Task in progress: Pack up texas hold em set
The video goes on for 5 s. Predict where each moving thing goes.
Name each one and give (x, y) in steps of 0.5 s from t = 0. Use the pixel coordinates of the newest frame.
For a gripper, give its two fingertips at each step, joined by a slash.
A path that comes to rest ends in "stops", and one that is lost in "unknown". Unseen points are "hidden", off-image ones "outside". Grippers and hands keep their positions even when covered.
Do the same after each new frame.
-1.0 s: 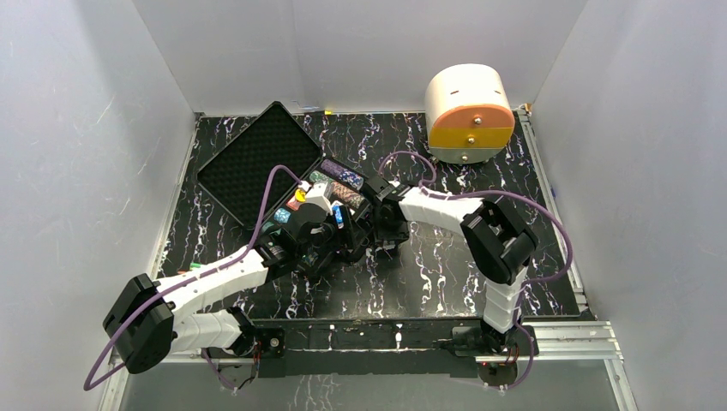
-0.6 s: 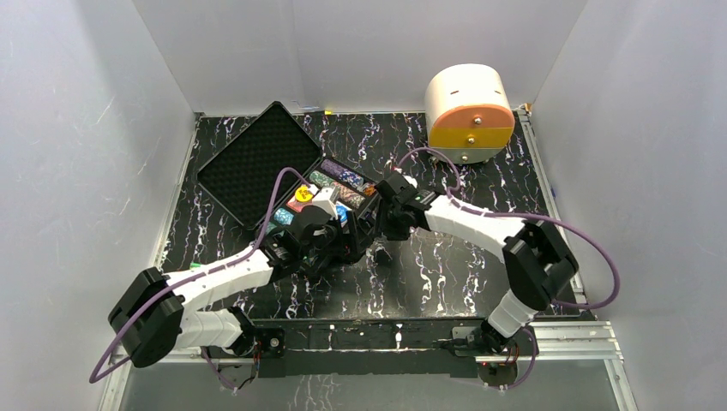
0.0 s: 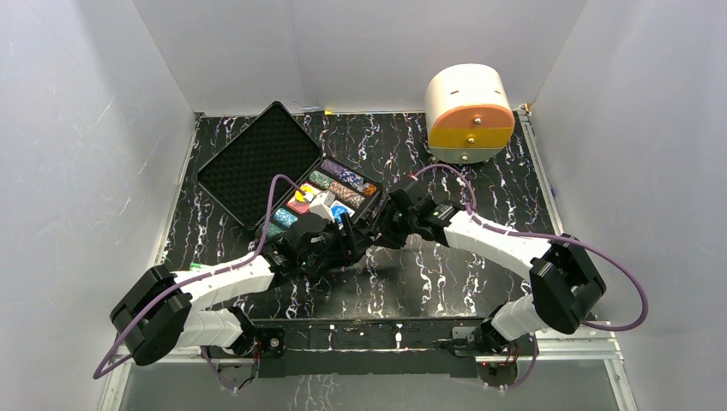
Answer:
blue-purple poker chip stack: (373, 237) (371, 237) (369, 236) hidden hidden hidden (360, 184) stops
robot's left gripper: (358, 243)/(372, 242) (363, 237)/(365, 237) (361, 223)/(361, 223) (362, 181)/(362, 181) (363, 183)/(363, 183) (362, 181)/(365, 183) (337, 161)/(349, 165) (319, 171)/(338, 174) (327, 181)/(344, 183) (330, 182)/(347, 183) (343, 204)/(361, 203)
robot's right gripper: (363, 234)/(375, 242) (360, 233)/(369, 243) (367, 212)/(386, 229) (403, 200)/(424, 217) (405, 208)/(426, 225) (403, 211)/(424, 227) (398, 208)/(423, 217) (398, 203)/(419, 207) (402, 197)/(420, 198) (404, 196)/(417, 197) (408, 217)/(420, 219)

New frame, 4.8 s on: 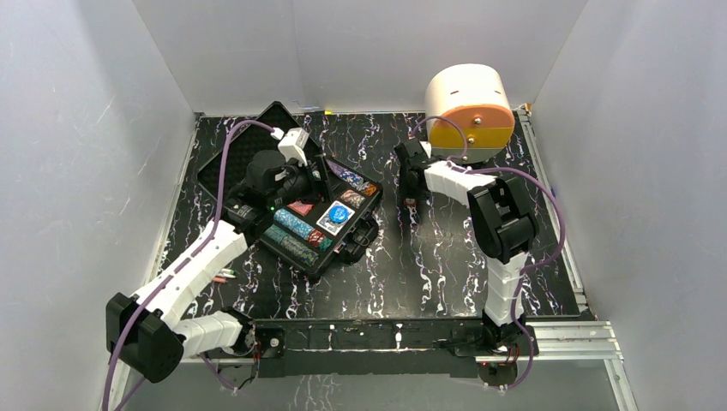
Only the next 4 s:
orange poker chip stack: (410, 202) (414, 234) (408, 242) (401, 244) (396, 243) (387, 209) hidden hidden hidden
robot's left gripper: (330, 184)/(349, 185) (358, 218)/(376, 218) (378, 246)/(395, 245) (394, 244)/(401, 243) (397, 243)/(397, 243) (384, 203)/(384, 203) (384, 185)/(384, 185) (373, 184)/(373, 184) (366, 181)/(372, 186)
robot's right gripper: (404, 197)/(417, 198) (409, 229)/(422, 232) (404, 237)/(415, 243) (396, 237)/(406, 245) (392, 233)/(402, 242) (401, 208)/(418, 220) (411, 221)/(429, 233) stops

